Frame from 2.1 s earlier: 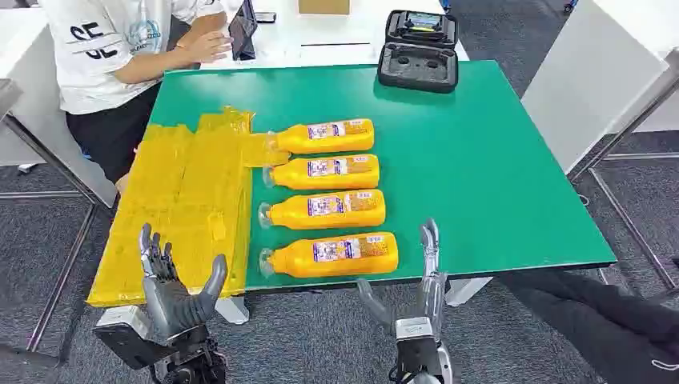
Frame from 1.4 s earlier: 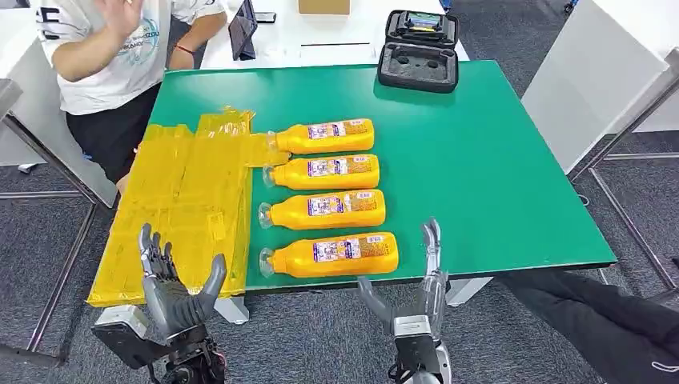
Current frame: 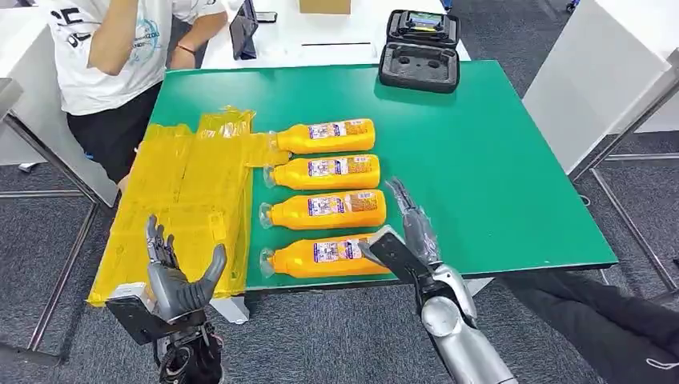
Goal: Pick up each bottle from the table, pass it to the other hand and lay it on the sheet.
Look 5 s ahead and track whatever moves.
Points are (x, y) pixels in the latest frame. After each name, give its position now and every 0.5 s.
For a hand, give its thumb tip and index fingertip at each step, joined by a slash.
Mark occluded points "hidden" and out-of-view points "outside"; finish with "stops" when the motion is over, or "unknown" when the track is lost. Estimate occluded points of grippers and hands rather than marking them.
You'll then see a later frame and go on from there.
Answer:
left robot hand: (221, 245)/(153, 215) (221, 238)/(153, 208) (218, 229)/(152, 202) (203, 230)/(134, 208) (196, 233)/(125, 212) (193, 232)/(121, 212) (193, 232)/(123, 212) (194, 233)/(125, 212) (195, 234)/(126, 214) stops
right robot hand: (361, 246)/(395, 178) (342, 250)/(356, 185) (331, 252)/(338, 188) (344, 253)/(343, 189) (364, 256)/(354, 192) (364, 263)/(348, 197) (361, 271)/(342, 206) (365, 280)/(349, 217) (368, 285)/(352, 224) (371, 287)/(354, 229) (377, 282)/(365, 228)
human hand on the left: outside outside outside outside outside outside (144, 24)/(155, 27) (146, 29)/(155, 31) (148, 34)/(156, 36) stops
human hand on the right: (170, 64)/(177, 72) (170, 64)/(177, 72) (170, 64)/(177, 72) (170, 64)/(177, 72) (170, 64)/(177, 72) (170, 64)/(177, 72) (168, 45)/(166, 54) (162, 32)/(157, 39) stops

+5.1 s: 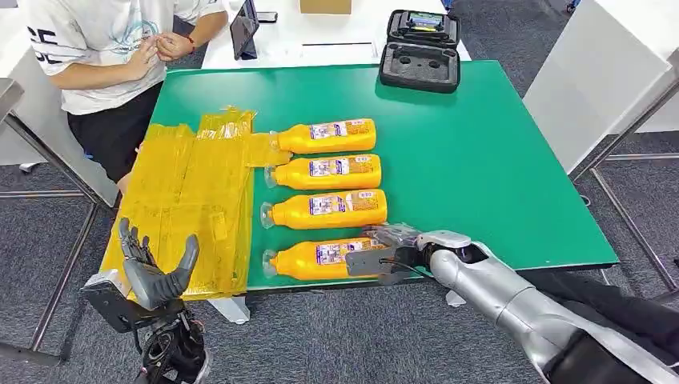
orange detergent bottle: (334, 259) (332, 258) (325, 248) (296, 216) (304, 215) (312, 220) (292, 231) (277, 237) (272, 241) (271, 246) (269, 252)
left robot hand: (193, 237)/(124, 219) (195, 240)/(128, 223) (192, 242)/(125, 225) (181, 246)/(118, 226) (197, 250)/(145, 217) (232, 264)/(191, 209) (269, 272)/(229, 220) (279, 274)/(239, 229) (269, 275)/(231, 231) (264, 273)/(226, 230) (259, 274)/(224, 232)
right robot hand: (379, 280)/(367, 228) (375, 279)/(365, 232) (367, 273)/(359, 226) (334, 256)/(339, 200) (331, 263)/(347, 209) (331, 271)/(353, 221) (313, 285)/(337, 233) (300, 293)/(325, 239) (297, 297)/(320, 244) (296, 300)/(319, 248) (295, 304)/(316, 251)
human hand on the left: (151, 38)/(159, 40) (149, 39)/(159, 44) (153, 42)/(165, 56) (157, 50)/(165, 57) (155, 50)/(163, 57) (152, 46)/(164, 57) (161, 39)/(175, 52) (190, 35)/(203, 45) (224, 33)/(238, 38) (217, 32)/(227, 39) (217, 30)/(225, 43)
human hand on the right: (161, 34)/(156, 40) (160, 37)/(155, 43) (163, 47)/(158, 52) (163, 49)/(158, 54) (163, 47)/(158, 53) (161, 45)/(157, 51) (154, 37)/(148, 45) (150, 34)/(144, 43) (152, 37)/(144, 45) stops

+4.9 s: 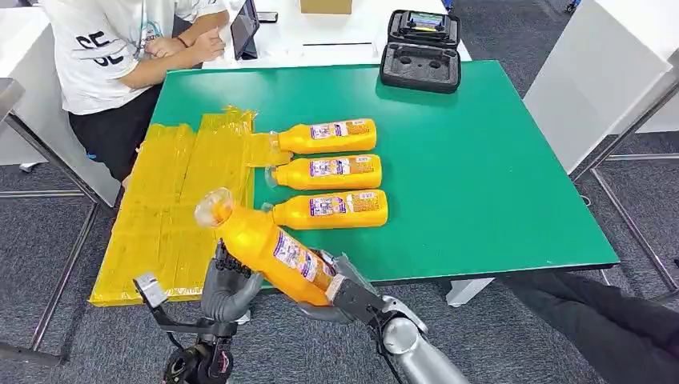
orange detergent bottle: (269, 250) (265, 259) (266, 261) (272, 259) (279, 259) (282, 261) (277, 261) (268, 259) (221, 230) (164, 190) (170, 179)
left robot hand: (260, 274)/(224, 231) (257, 277)/(224, 236) (263, 282)/(242, 221) (270, 280)/(250, 214) (278, 273)/(258, 211) (283, 269)/(263, 212) (277, 265)/(256, 213) (267, 258)/(244, 213) (227, 228)/(193, 193) (182, 193)/(140, 163) (199, 194)/(189, 145)
right robot hand: (295, 303)/(316, 250) (296, 309)/(313, 255) (299, 313)/(316, 258) (302, 313)/(318, 260) (304, 314)/(323, 264) (304, 317)/(326, 268) (309, 307)/(324, 259) (316, 289)/(319, 242) (325, 279)/(318, 235) (336, 272)/(324, 229) (350, 262)/(353, 203)

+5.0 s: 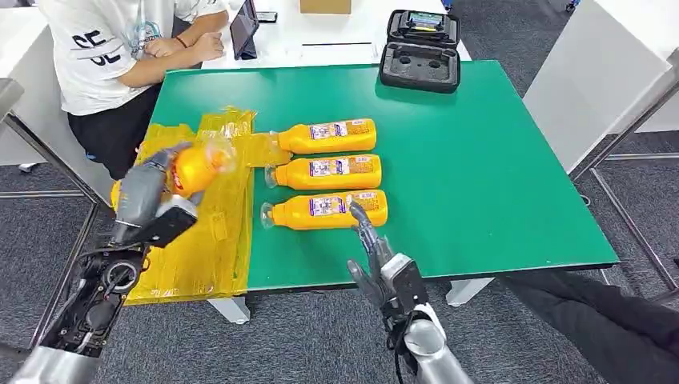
orange detergent bottle: (170, 179) (168, 205) (166, 205) (177, 203) (170, 221) (163, 226) (159, 228) stops
left robot hand: (199, 194)/(189, 145) (199, 217)/(203, 177) (201, 216)/(205, 179) (211, 216)/(216, 181) (207, 235)/(214, 203) (202, 238)/(206, 203) (197, 244)/(200, 199) (195, 247)/(199, 198) (196, 227)/(186, 176) (145, 195)/(98, 142) (129, 187)/(68, 149)
right robot hand: (350, 262)/(353, 203) (330, 275)/(353, 199) (319, 271)/(349, 186) (302, 239)/(340, 140) (297, 238)/(332, 138) (290, 237)/(323, 136) (288, 234)/(321, 136) (288, 237)/(319, 142) (286, 245)/(314, 154) (284, 252)/(310, 162) (304, 239)/(326, 155)
second person's hand: outside outside outside (676, 327)/(671, 333) (666, 332)/(654, 341) (657, 337)/(642, 346) (660, 337)/(642, 345) (660, 316)/(642, 317) (664, 297)/(641, 299) (671, 307)/(657, 319) (673, 317)/(666, 333)

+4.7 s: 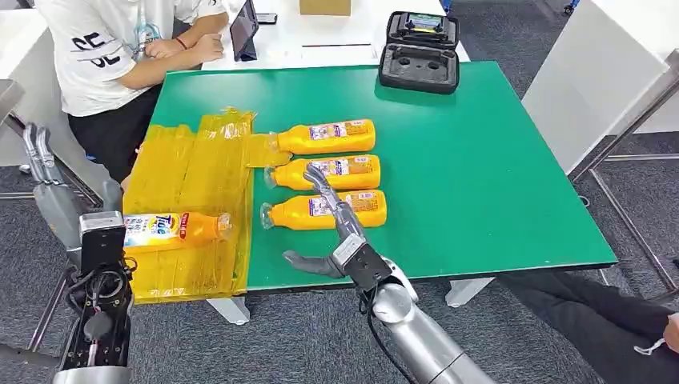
orange detergent bottle: (157, 231) (157, 231) (157, 231) (159, 229) (164, 222) (163, 223) (163, 223) (171, 184) (186, 130) (190, 121) (190, 121)
orange detergent bottle: (327, 210) (327, 210) (327, 210) (332, 217) (347, 240) stops
left robot hand: (111, 181)/(45, 128) (141, 191)/(83, 163) (169, 200)/(116, 189) (186, 202)/(123, 180) (191, 204)/(128, 181) (191, 208)/(129, 184) (187, 211)/(125, 188) (182, 216)/(119, 194) (179, 219)/(116, 198) (179, 223)/(116, 201) (179, 225)/(116, 203)
right robot hand: (283, 254)/(309, 164) (318, 229)/(337, 148) (346, 212)/(358, 140) (347, 225)/(353, 162) (349, 230)/(355, 170) (344, 230)/(351, 168) (330, 225)/(331, 160) (332, 223)/(329, 158) (344, 228)/(340, 165) (353, 242)/(345, 181) (360, 257)/(350, 197)
human hand on the left: (219, 34)/(224, 45) (206, 23)/(210, 34) (214, 52)/(216, 65) (292, 210)/(285, 229) (307, 243)/(294, 258) (285, 217)/(278, 233) (210, 187)/(197, 209) (155, 167)/(136, 194) (151, 103)/(143, 117) (138, 122)/(132, 136) (136, 150)/(131, 168)
human hand on the right: (153, 41)/(145, 48) (162, 45)/(155, 53) (170, 51)/(165, 60) (172, 61)/(176, 71) (185, 64)/(190, 72) (183, 64)/(189, 72) (177, 64)/(183, 72) (167, 66)/(175, 73) (161, 70)/(171, 74) stops
second person's hand: (673, 316)/(665, 332) (673, 318)/(666, 334) (674, 320)/(668, 336) (675, 320)/(668, 337) (675, 323)/(669, 339) (677, 335)/(675, 345) (677, 342)/(677, 349) outside outside (677, 324)/(674, 339) (675, 320)/(671, 331)

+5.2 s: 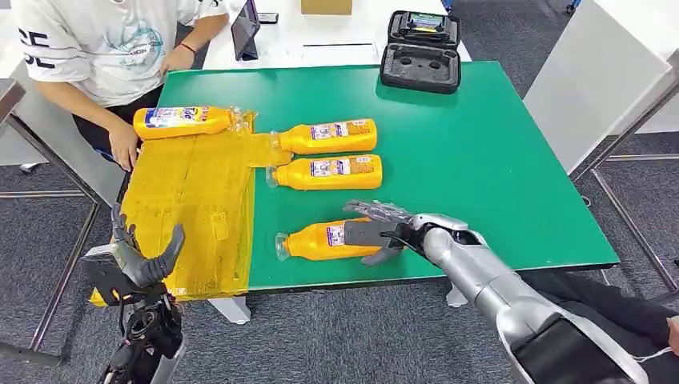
orange detergent bottle: (345, 239) (346, 239) (347, 238) (347, 238) (345, 238) (329, 220) (310, 198) (318, 204) (322, 213) (313, 226) (300, 237)
left robot hand: (178, 225)/(116, 204) (178, 227)/(117, 208) (180, 233)/(121, 213) (181, 234)/(121, 217) (182, 237)/(123, 219) (185, 238)/(129, 220) (194, 238)/(145, 216) (224, 236)/(186, 200) (252, 241)/(224, 192) (275, 245)/(249, 191) (286, 255)/(258, 208)
right robot hand: (362, 261)/(351, 202) (369, 264)/(356, 205) (372, 261)/(361, 206) (373, 255)/(363, 212) (370, 255)/(362, 213) (355, 245)/(349, 199) (336, 234)/(336, 182) (338, 245)/(347, 194) (340, 257)/(352, 205) (332, 270)/(345, 218) (319, 281)/(331, 228)
human hand on the left: (137, 152)/(131, 170) (141, 147)/(135, 164) (143, 143)/(140, 156) (140, 154)/(139, 167) (138, 165)/(137, 178) (139, 169)/(137, 183) (138, 172)/(135, 190) (130, 191)/(120, 216) (130, 188)/(120, 215) (131, 186)/(125, 206) (135, 185)/(132, 199)
human hand on the right: (160, 71)/(170, 74) (153, 52)/(159, 60) (179, 76)/(191, 81) (187, 82)/(202, 90) (188, 80)/(201, 88) (196, 63)/(213, 64) (205, 45)/(226, 39) (189, 61)/(204, 63) (182, 68)/(195, 72) stops

